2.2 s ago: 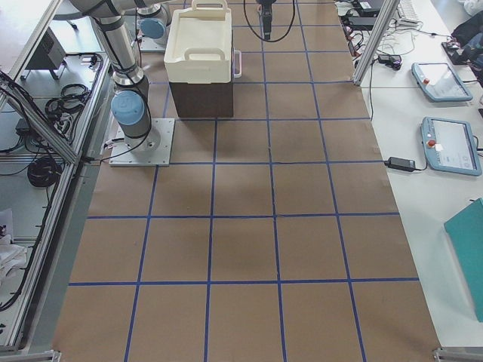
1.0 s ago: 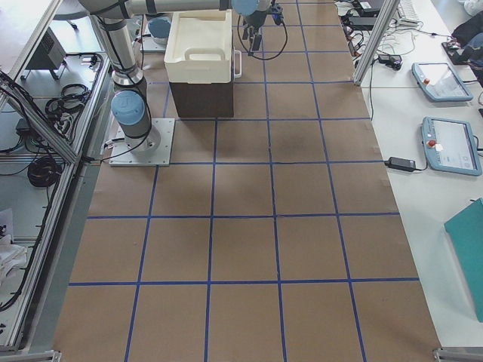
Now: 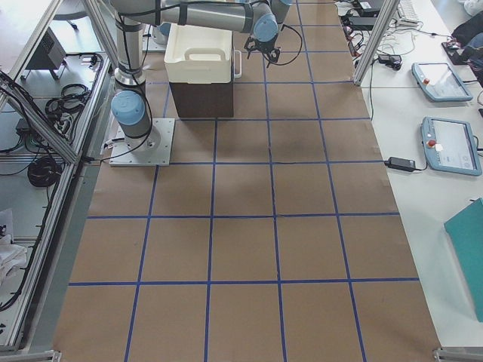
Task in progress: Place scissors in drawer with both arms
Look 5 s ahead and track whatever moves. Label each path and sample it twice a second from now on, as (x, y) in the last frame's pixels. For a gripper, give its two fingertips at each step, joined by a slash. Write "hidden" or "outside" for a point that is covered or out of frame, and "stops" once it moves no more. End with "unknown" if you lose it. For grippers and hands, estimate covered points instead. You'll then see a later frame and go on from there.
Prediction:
wooden drawer with white handle: (217, 67) (217, 67) (217, 67) (217, 67) (217, 67) (217, 67) (217, 67) (219, 67) (222, 67) (227, 67) (233, 67)
robot's left gripper: outside outside outside (272, 6)/(258, 5) (268, 12)/(255, 10) (269, 13)/(255, 12) (269, 14)/(255, 13) (268, 15)/(256, 14) (266, 16)/(258, 15) stops
robot's right gripper: (248, 59)/(266, 67) (247, 60)/(265, 66) (243, 61)/(261, 64) (240, 64)/(257, 67) (239, 64)/(257, 68) (238, 64)/(256, 68) (237, 67)/(254, 71) (239, 70)/(255, 73) (243, 70)/(256, 72) (249, 67)/(261, 69) (256, 64)/(268, 66)

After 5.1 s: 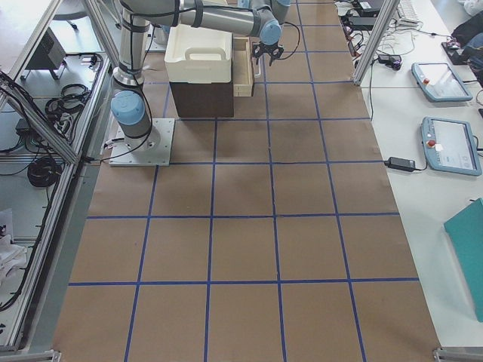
wooden drawer with white handle: (235, 67) (240, 67) (246, 67) (252, 68) stops
robot's left gripper: (265, 15)/(260, 14) (267, 11)/(262, 11) outside outside outside outside outside outside (262, 17)/(255, 18) (262, 36)/(255, 36) (259, 49)/(252, 49)
robot's right gripper: (258, 64)/(270, 65) (264, 65)/(276, 66) (269, 64)/(280, 65) (273, 64)/(285, 64) (280, 65)/(291, 66) (282, 64)/(295, 64) (281, 52)/(299, 55) (271, 43)/(289, 53) (261, 40)/(269, 54) (259, 34)/(257, 48) (263, 30)/(261, 43)

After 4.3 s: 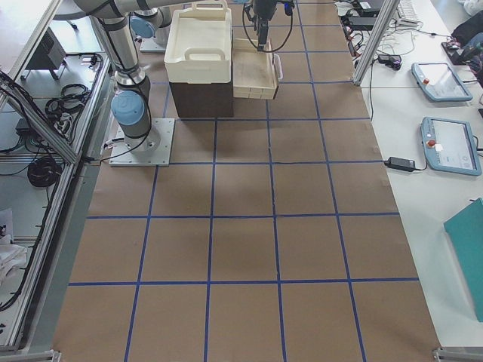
orange-handled scissors: hidden hidden (255, 53) (253, 59) (253, 61) stops
robot's left gripper: (262, 29)/(255, 29) (261, 45)/(254, 45) (257, 53)/(251, 53) (256, 60)/(249, 60) (255, 62)/(249, 62) (259, 56)/(246, 56) (266, 26)/(250, 28) outside/(243, 2) outside outside outside
robot's right gripper: (259, 37)/(261, 51) (260, 32)/(257, 45) (265, 28)/(263, 42) stops

